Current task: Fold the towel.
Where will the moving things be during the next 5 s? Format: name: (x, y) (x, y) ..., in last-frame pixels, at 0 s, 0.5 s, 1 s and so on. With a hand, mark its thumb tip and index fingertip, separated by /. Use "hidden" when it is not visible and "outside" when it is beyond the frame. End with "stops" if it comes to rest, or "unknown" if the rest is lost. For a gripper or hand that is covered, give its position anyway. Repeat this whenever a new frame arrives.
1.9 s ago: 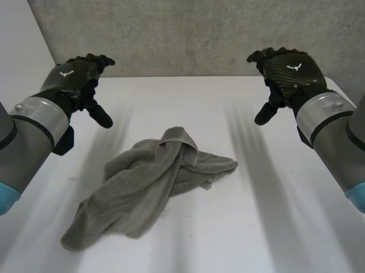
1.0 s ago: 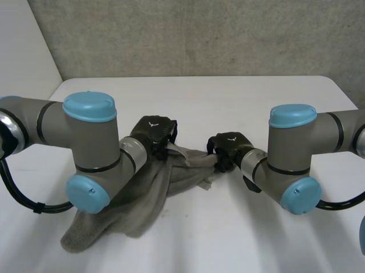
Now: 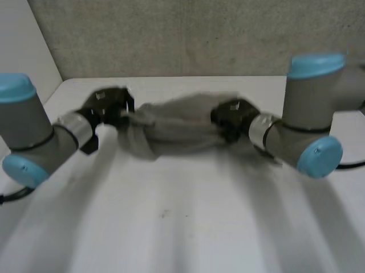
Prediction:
gray towel: (185, 126) (182, 140) (178, 155) (180, 155) (180, 151) (184, 111) (191, 48) (177, 30) (177, 132) (180, 132) (182, 134)
left five-fingered robot hand: (124, 123)/(132, 111) (125, 129)/(133, 102) (127, 134)/(135, 94) (129, 173)/(137, 134) (121, 179)/(128, 152) outside outside (91, 47)/(97, 36) (112, 159)/(119, 143) (107, 154)/(116, 138) (110, 162)/(118, 146)
right five-fingered robot hand: (222, 134)/(214, 121) (227, 150)/(217, 138) (231, 166)/(221, 155) (237, 161)/(227, 150) (241, 154)/(231, 142) outside outside (277, 41)/(267, 29) (256, 154)/(248, 143) (276, 154)/(270, 146) (283, 152)/(277, 144)

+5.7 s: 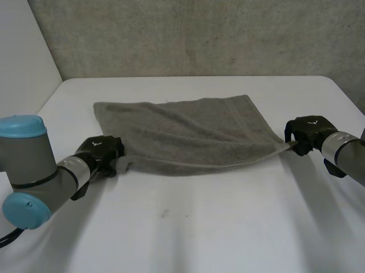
gray towel: (184, 136) (191, 96) (197, 55) (201, 30) (194, 68) (188, 105) (183, 137) (186, 150) (189, 163) (191, 173) (191, 173)
left five-fingered robot hand: (113, 173)/(121, 158) outside outside outside outside outside (101, 165)/(106, 152) (95, 161)/(102, 148) (89, 156)/(97, 144) (84, 152)/(94, 141) (84, 153)/(94, 141)
right five-fingered robot hand: (294, 150)/(287, 140) outside outside outside outside outside (291, 155)/(283, 146) (293, 167)/(279, 148) (294, 180)/(275, 150) (296, 202)/(271, 164) (295, 232)/(273, 201)

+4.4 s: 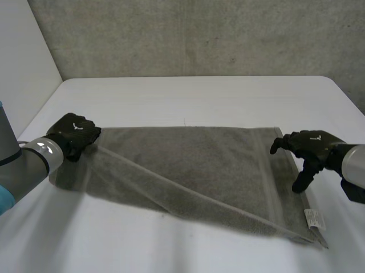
gray towel: (191, 173) (192, 173) (188, 168) (184, 151) (182, 144) (182, 147) (182, 148) (195, 149) (232, 155) (215, 156) (199, 158)
left five-fingered robot hand: (84, 152)/(94, 141) (84, 153)/(94, 141) (84, 147)/(93, 135) (86, 122)/(94, 110) (96, 123)/(102, 110) (92, 121)/(105, 86) (88, 147)/(104, 101) (86, 160)/(103, 112) (84, 159)/(101, 110) (82, 159)/(99, 109) (85, 159)/(102, 109)
right five-fingered robot hand: (296, 190)/(272, 152) (296, 236)/(272, 199) (292, 205)/(280, 192) (288, 134)/(280, 123) (269, 122)/(261, 111) (279, 111)/(265, 77) (285, 154)/(271, 123) (305, 162)/(295, 147) (345, 124)/(337, 112) (211, 135)/(192, 114) (202, 180)/(178, 151)

